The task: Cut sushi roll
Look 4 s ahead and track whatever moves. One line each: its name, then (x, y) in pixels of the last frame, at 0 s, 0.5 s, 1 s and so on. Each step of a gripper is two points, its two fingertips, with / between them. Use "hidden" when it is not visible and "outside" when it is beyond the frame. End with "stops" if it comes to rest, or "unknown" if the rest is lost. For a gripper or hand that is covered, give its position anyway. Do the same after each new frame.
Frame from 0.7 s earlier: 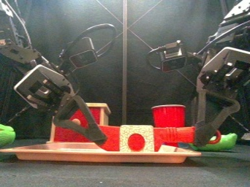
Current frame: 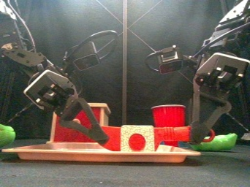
red toy knife: (152, 137) (151, 116) (153, 107) (156, 110) (154, 110) (154, 117) (154, 125) (154, 132) (154, 136)
left gripper: (105, 143)/(107, 140) (105, 120)/(106, 117) (105, 111)/(107, 107) (104, 115)/(106, 111) (102, 116)/(104, 113) (103, 125)/(105, 121) (103, 133)/(105, 129) (103, 140)/(105, 136) (103, 144)/(105, 141)
right gripper: (195, 144)/(192, 141) (194, 123)/(191, 121) (200, 114)/(195, 112) (206, 116)/(201, 114) (202, 115)/(198, 113) (202, 121)/(198, 119) (202, 130)/(198, 127) (202, 138)/(198, 135) (202, 142)/(198, 140)

